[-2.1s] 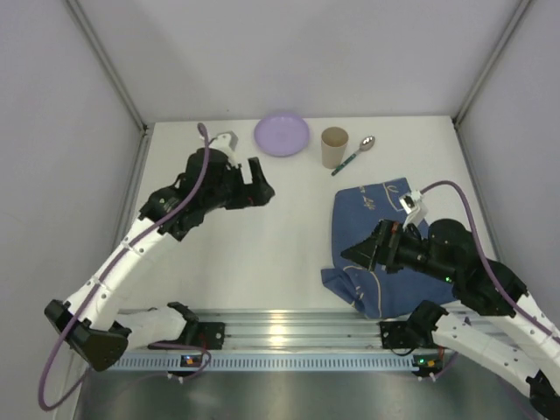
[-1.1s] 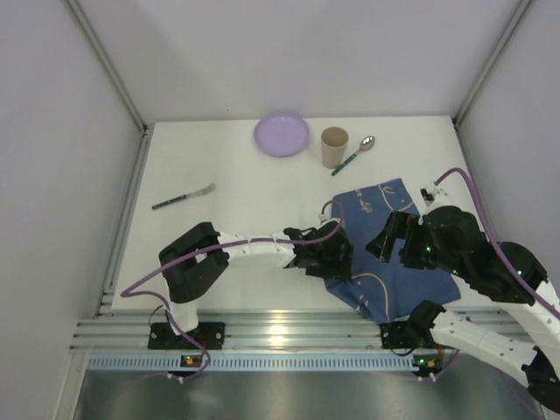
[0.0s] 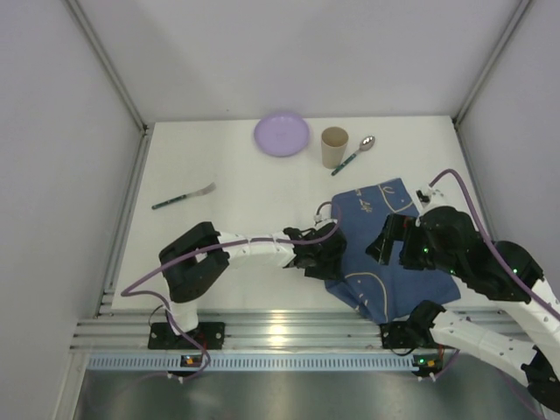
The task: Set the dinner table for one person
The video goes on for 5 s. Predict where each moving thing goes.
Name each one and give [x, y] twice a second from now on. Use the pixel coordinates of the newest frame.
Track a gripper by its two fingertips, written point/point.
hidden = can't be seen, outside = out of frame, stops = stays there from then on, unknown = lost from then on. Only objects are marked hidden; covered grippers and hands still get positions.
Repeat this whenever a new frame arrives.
blue cloth placemat: [388, 251] [377, 254] [349, 256] [322, 256] [319, 257] [309, 222] [313, 188] [301, 242] [305, 264] stops
robot's left gripper: [323, 278]/[339, 280] [338, 283]/[338, 283] [274, 277]/[274, 277] [257, 287]/[258, 287] [255, 287]/[255, 287] [224, 196]/[225, 196] [210, 148]/[210, 148] [204, 267]/[204, 266] [192, 278]/[220, 259] [216, 251]/[243, 237] [218, 255]/[245, 243]
robot's right gripper: [368, 248]/[400, 251] [364, 255]/[398, 258] [368, 272]/[402, 276] [364, 292]/[396, 299] [375, 290]/[375, 290] [364, 166]/[364, 166] [387, 171]/[388, 171] [382, 278]/[382, 278] [367, 258]/[392, 263] [383, 217]/[406, 225] [375, 215]/[392, 224]

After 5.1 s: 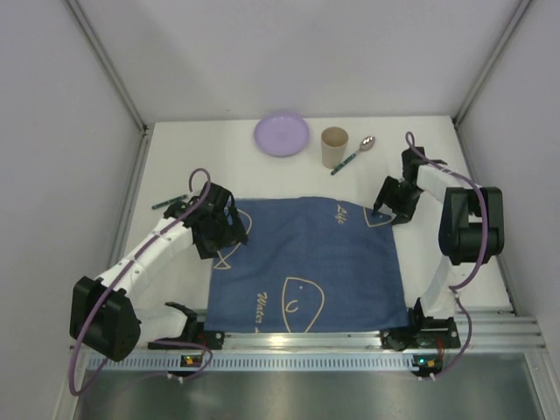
blue cloth placemat: [305, 267] [305, 264] [304, 260] [305, 255] stops
robot's left gripper: [218, 255]/[244, 243] [216, 256]/[243, 245] [220, 255]/[245, 245] [219, 261]/[244, 250] [220, 259]/[246, 250] [229, 241]/[254, 236] [233, 226]/[259, 222] [174, 197]/[202, 193] [168, 196]/[194, 194] [174, 191]/[197, 188] [185, 191]/[188, 190]
robot's right gripper: [374, 214]/[391, 224] [372, 212]/[372, 212] [359, 181]/[362, 181] [371, 209]/[402, 215] [363, 245]/[364, 245] [365, 258]/[365, 258] [370, 266]/[370, 266] [361, 229]/[380, 234] [376, 249]/[398, 254] [377, 244]/[399, 249] [373, 243]/[394, 247]

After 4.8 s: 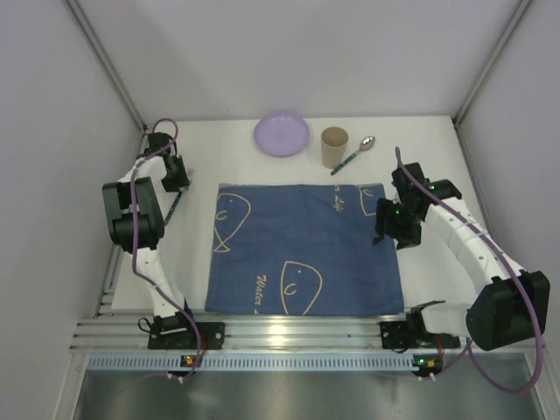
green-handled fork: [178, 197] [187, 199] [204, 204] [250, 257] [263, 274] [263, 275] [263, 276] [260, 276] [245, 263] [239, 261] [239, 261]
robot's left gripper: [181, 192]/[188, 189] [186, 191]/[189, 190] [206, 196]/[209, 195] [240, 249]/[240, 249] [234, 242]/[261, 234] [251, 257]/[272, 258] [259, 271]/[270, 274] [260, 269]/[262, 270] [247, 249]/[250, 250] [232, 254]/[248, 254] [229, 238]/[258, 238]
robot's right gripper: [375, 243]/[397, 247] [372, 247]/[393, 252] [369, 244]/[389, 248] [368, 235]/[388, 241] [358, 151]/[376, 161] [359, 154]/[374, 167] [376, 182]/[391, 194] [384, 182]/[398, 195] [382, 185]/[396, 199] [378, 180]/[392, 193] [376, 137]/[391, 151]

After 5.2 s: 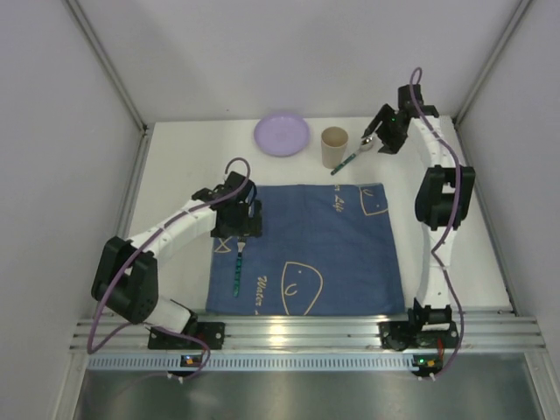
green-handled spoon: [354, 154] [355, 154] [356, 155] [361, 158] [368, 159] [360, 244] [352, 268] stops
beige cup: [333, 147] [315, 156] [298, 171] [297, 171] [297, 171] [297, 171] [297, 170] [298, 170] [303, 164] [310, 152] [310, 144]
robot's left gripper: [227, 236]/[257, 236] [218, 243]/[248, 241] [214, 250]/[245, 247] [221, 253]/[251, 250] [242, 210]/[272, 207] [269, 191]/[295, 182] [282, 187]/[307, 178] [284, 184]/[309, 174] [294, 182]/[313, 175] [306, 163]/[306, 163] [309, 160]/[309, 160]
robot's right gripper: [362, 138]/[377, 151] [344, 152]/[358, 162] [354, 156]/[360, 159] [357, 161]/[360, 161] [373, 146]/[376, 147] [360, 249]/[363, 249] [348, 264]/[351, 264] [345, 253]/[359, 253] [357, 251]/[370, 251] [360, 255]/[373, 255] [361, 256]/[372, 255]

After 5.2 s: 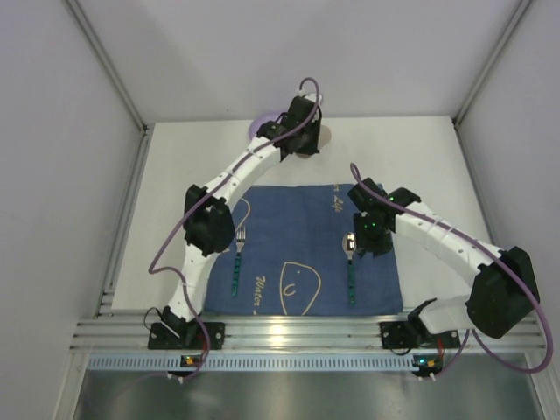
beige cup: [311, 141] [316, 186] [320, 207] [326, 219] [331, 219] [324, 213] [314, 222] [324, 220] [327, 219] [324, 220] [335, 210]
robot's left gripper: [314, 149]/[314, 149] [314, 191]/[314, 191] [322, 226]/[322, 226] [329, 219]/[335, 229] [333, 201]/[341, 212] [312, 186]/[322, 194] [304, 217]/[308, 220] [320, 201]/[326, 205] [322, 196]/[329, 201] [282, 176]/[294, 180] [233, 153]/[254, 151]
robot's right gripper: [362, 255]/[373, 254] [370, 234]/[382, 234] [377, 240]/[390, 241] [389, 237]/[403, 239] [388, 238]/[403, 240] [364, 219]/[377, 222] [361, 218]/[372, 222] [362, 219]/[373, 223] [357, 215]/[369, 219] [334, 208]/[346, 211] [338, 206]/[338, 206]

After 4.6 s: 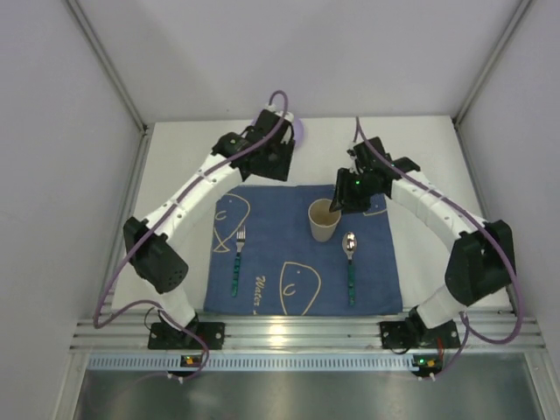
beige cup: [324, 220] [337, 208] [351, 203] [360, 201] stops
purple plate: [277, 133] [277, 133] [277, 133] [277, 133] [281, 133] [287, 139] [286, 155] [295, 232] [291, 252] [289, 261] [289, 261]
robot's left gripper: [271, 172]/[285, 175] [233, 149]/[254, 147] [245, 140]/[264, 136] [247, 144]/[271, 137] [252, 146]/[267, 140] [265, 141]/[266, 141] [259, 156]/[259, 156] [264, 226]/[264, 226] [247, 250]/[273, 246] [227, 217]/[256, 213] [197, 236]/[229, 228]
robot's right gripper: [331, 210]/[341, 212] [342, 202]/[342, 202] [376, 199]/[377, 199] [369, 206]/[389, 208] [381, 214]/[403, 217] [394, 217]/[415, 221] [391, 199]/[413, 205] [390, 202]/[413, 208] [393, 212]/[423, 222] [377, 239]/[404, 243] [386, 293]/[409, 288]

